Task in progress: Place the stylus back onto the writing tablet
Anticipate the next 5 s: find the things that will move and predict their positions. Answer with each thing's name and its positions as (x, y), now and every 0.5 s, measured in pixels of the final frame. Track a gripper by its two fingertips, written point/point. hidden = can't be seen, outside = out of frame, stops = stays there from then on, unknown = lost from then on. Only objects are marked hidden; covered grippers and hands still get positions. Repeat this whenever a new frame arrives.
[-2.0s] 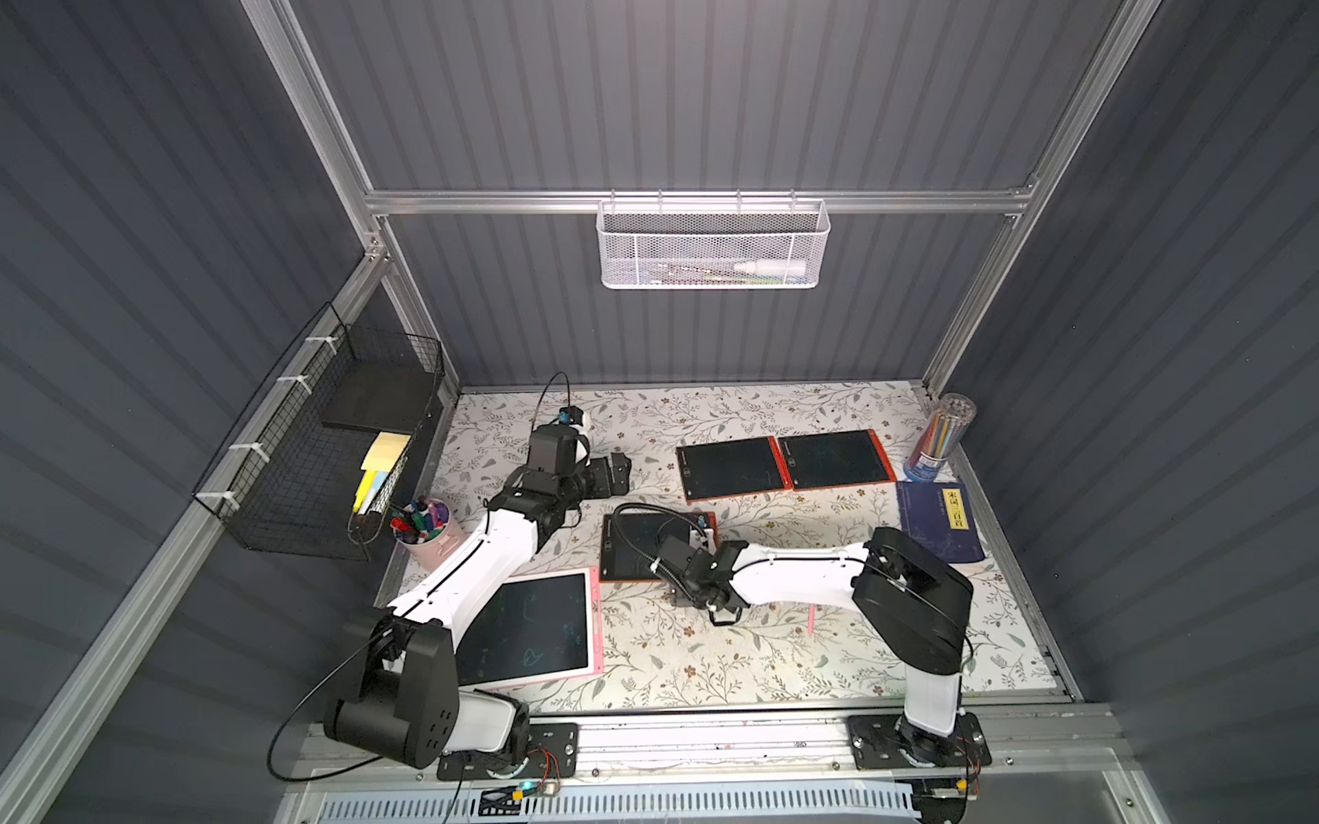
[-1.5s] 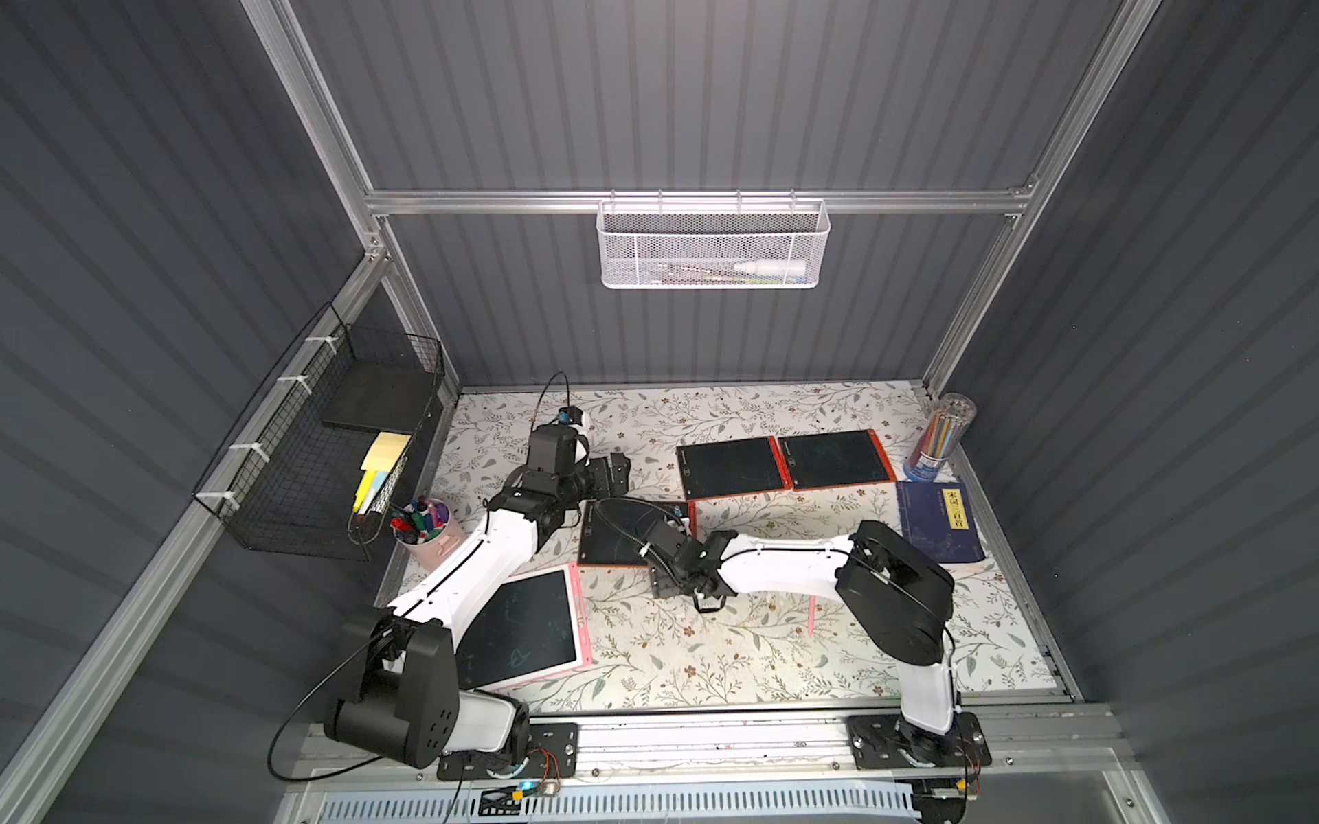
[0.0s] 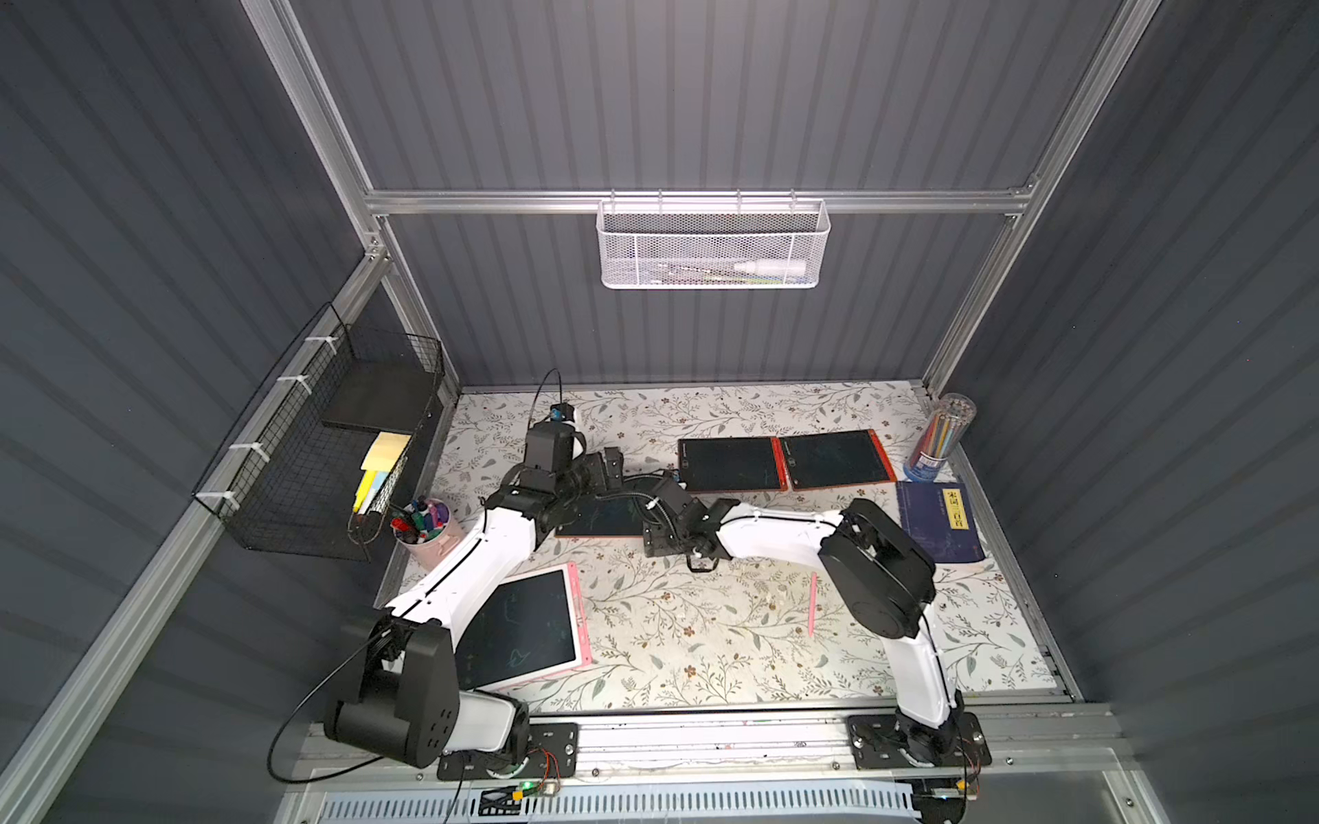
red-framed writing tablet: (616, 507) (616, 507) (616, 507) (616, 507) (614, 505) (616, 487) (620, 478) stops
left gripper: (622, 484)/(620, 453) (636, 518)/(635, 486) (649, 550)/(649, 517) (645, 560)/(645, 527) (643, 550)/(643, 519) (651, 535)/(649, 504) (655, 525)/(653, 496) (643, 529)/(639, 501) (631, 552)/(624, 523) (624, 569)/(618, 538) (627, 575)/(619, 545)
right gripper: (645, 554)/(643, 525) (689, 553)/(680, 522) (730, 550)/(715, 517) (754, 554)/(740, 519) (765, 556)/(750, 519) (768, 556)/(754, 519) (770, 561)/(756, 524) stops

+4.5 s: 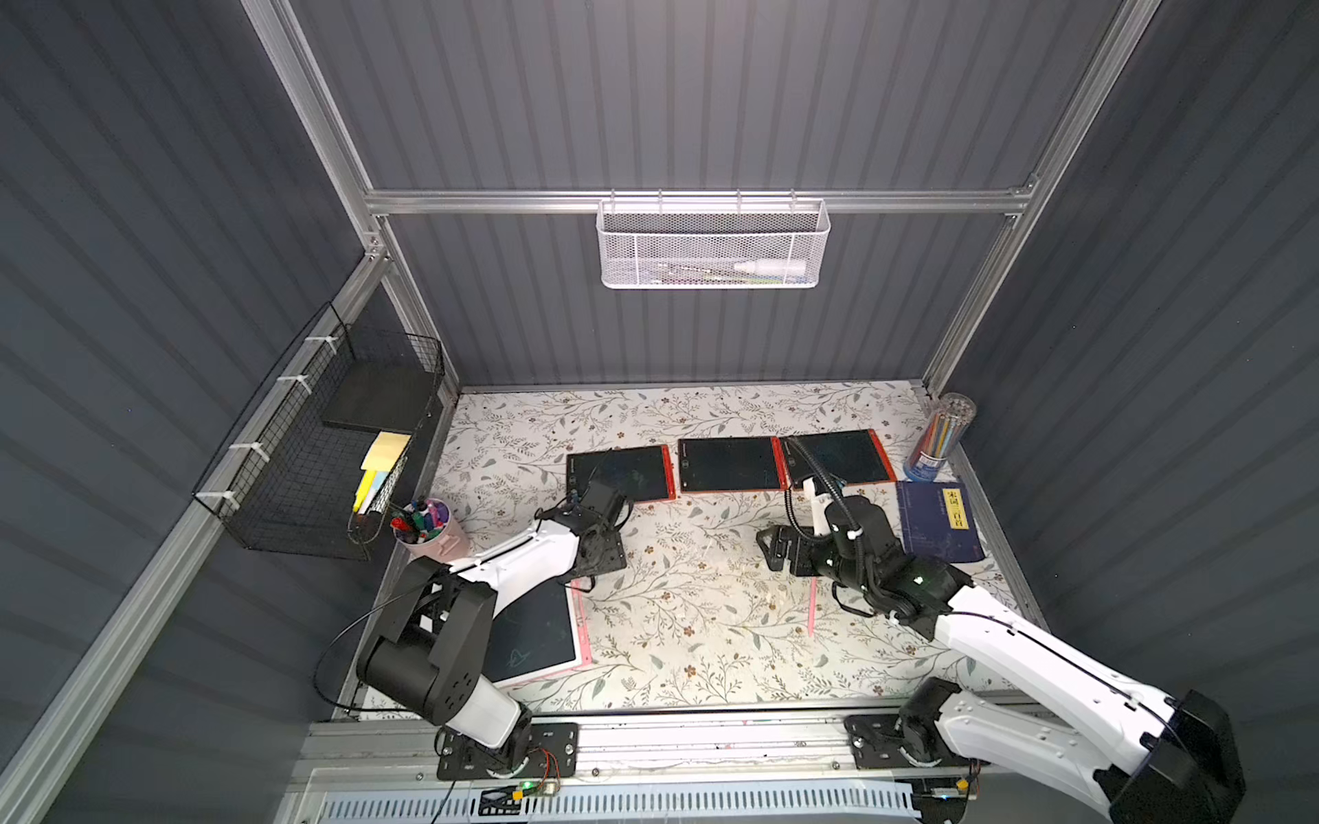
pink and white writing tablet: (503, 634) (503, 634) (503, 634) (513, 627) (559, 583) (611, 552) (645, 554) stops
left gripper: (624, 569)/(618, 538) (627, 575)/(619, 545) (629, 581)/(620, 552) (632, 576)/(626, 548) (663, 547)/(658, 520) (709, 537)/(707, 507) (738, 542)/(738, 509) (742, 518)/(744, 485) (735, 517)/(744, 480) (719, 529)/(742, 486) (706, 518)/(726, 470)
right gripper: (773, 571)/(756, 534) (774, 571)/(757, 534) (775, 571)/(758, 534) (779, 571)/(763, 531) (781, 571)/(764, 532) (790, 573)/(774, 534) (802, 577)/(789, 536) (818, 589)/(807, 549) (818, 596)/(813, 563) (808, 602)/(810, 577) (799, 597)/(803, 574)

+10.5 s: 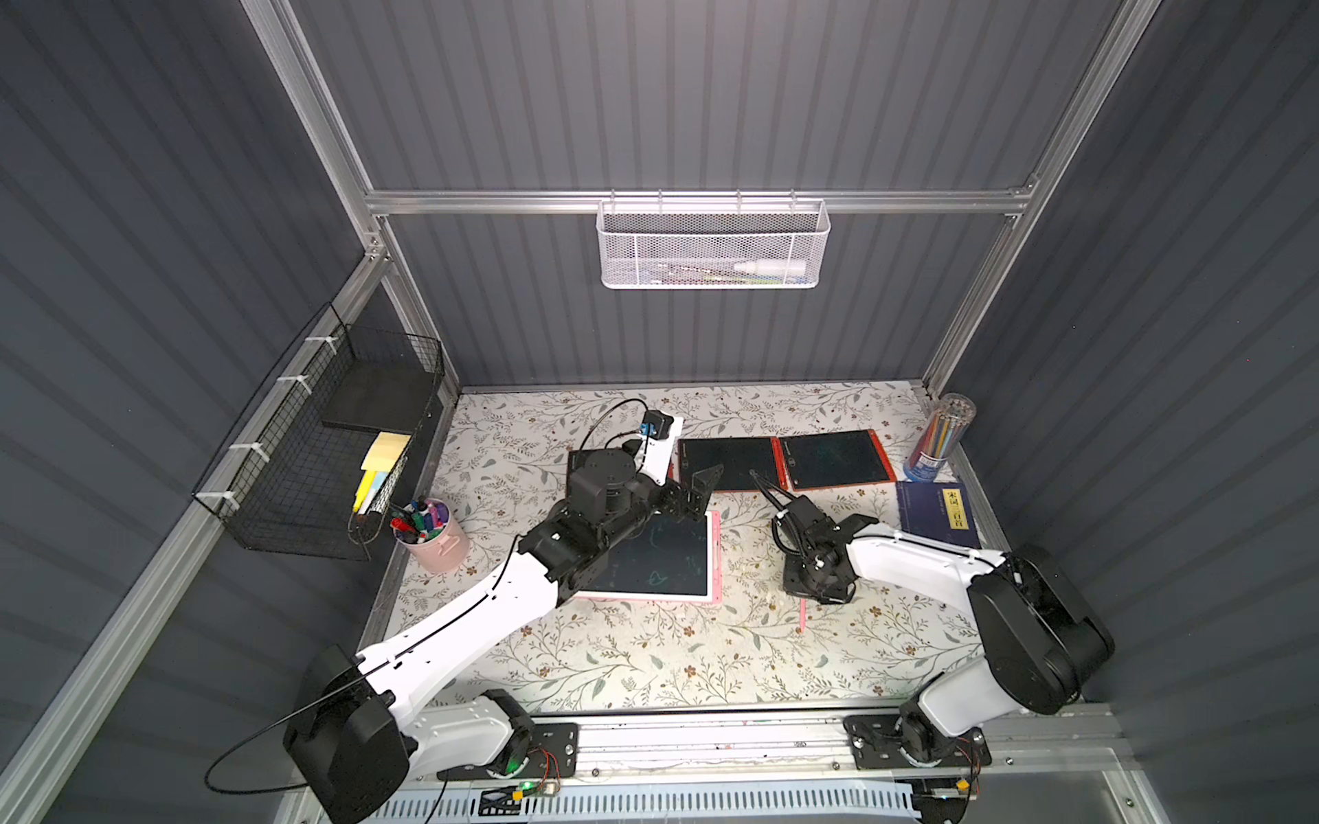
left gripper: (703, 515)/(723, 468) (703, 515)/(723, 468) (703, 515)/(723, 468) (720, 536)/(741, 493) (765, 574)/(781, 536) (817, 619)/(827, 587) (808, 622)/(817, 598) (809, 622)/(818, 600) (810, 622)/(820, 603) (794, 627)/(804, 610) (785, 628)/(798, 612)
right gripper: (785, 593)/(794, 579) (783, 591)/(791, 577) (783, 589)/(791, 573) (816, 589)/(805, 559) (848, 613)/(823, 572) (876, 647)/(843, 598) stops

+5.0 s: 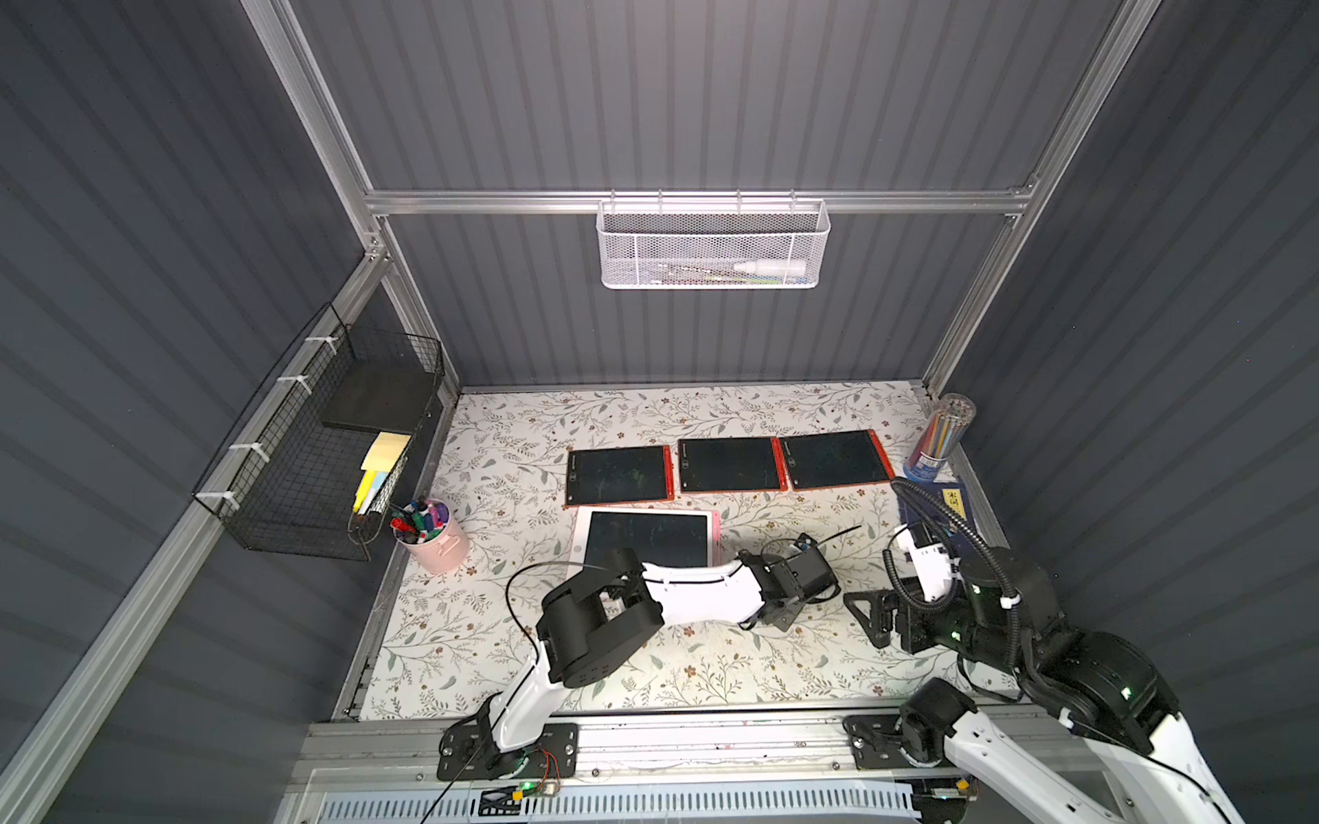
left gripper: (785, 628)/(798, 612) (786, 626)/(798, 610) (777, 612)/(787, 595) (771, 599)/(782, 582) (759, 587)/(768, 571) (732, 575)/(738, 557) (714, 566)/(720, 548) (714, 569)/(720, 550) (712, 570)/(718, 552) stops
right gripper: (878, 647)/(843, 597) (878, 647)/(843, 597) (878, 645)/(844, 596) (878, 645)/(844, 595) (878, 645)/(843, 595) (878, 645)/(843, 595) (875, 643)/(843, 594) (874, 643)/(843, 593) (869, 638)/(839, 591) (841, 606)/(814, 568) (774, 569)/(757, 548)

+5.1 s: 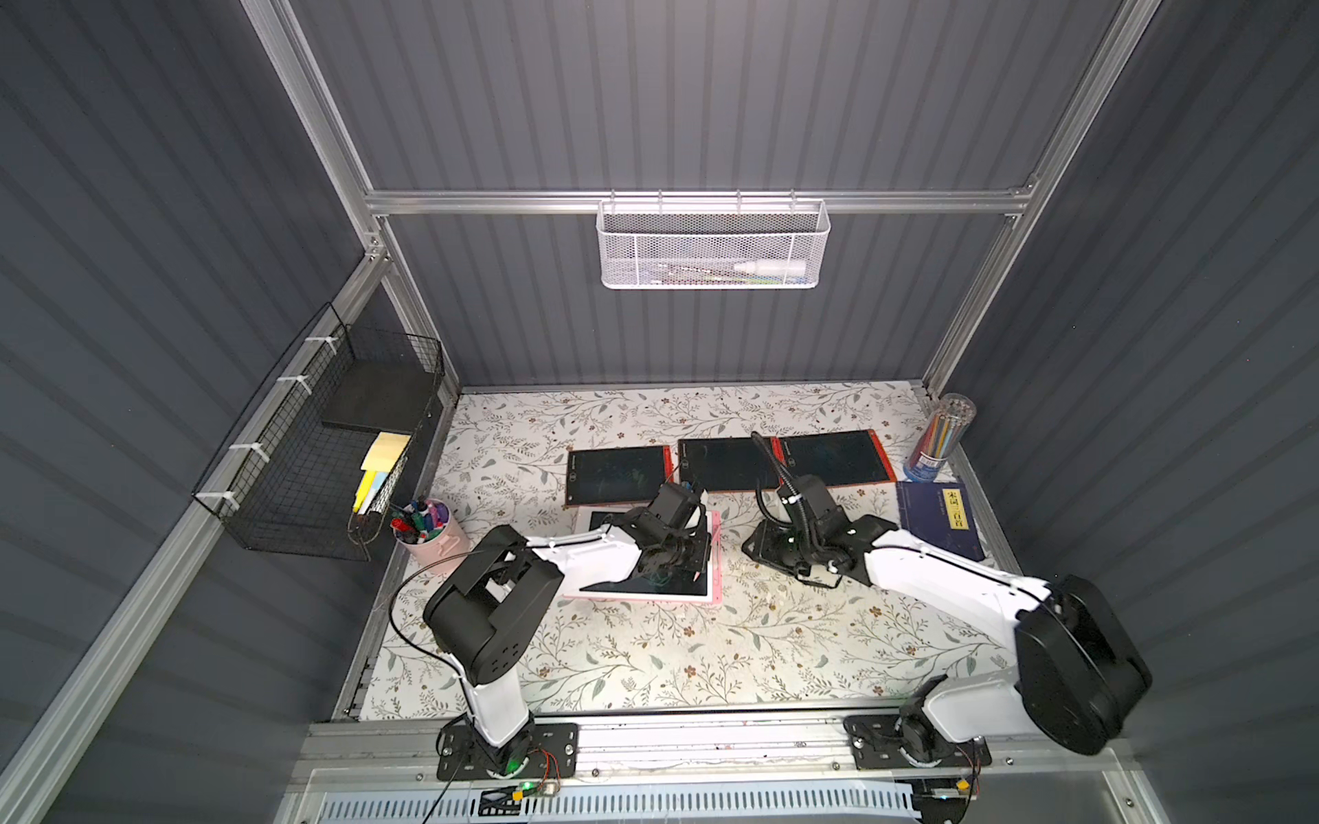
right gripper: (756, 562)/(742, 546) (725, 546)/(715, 534) (721, 546)/(713, 531) (732, 546)/(722, 530) (734, 553)/(731, 533) (718, 549)/(715, 529) (703, 547)/(699, 529) (696, 551)/(692, 532) stops

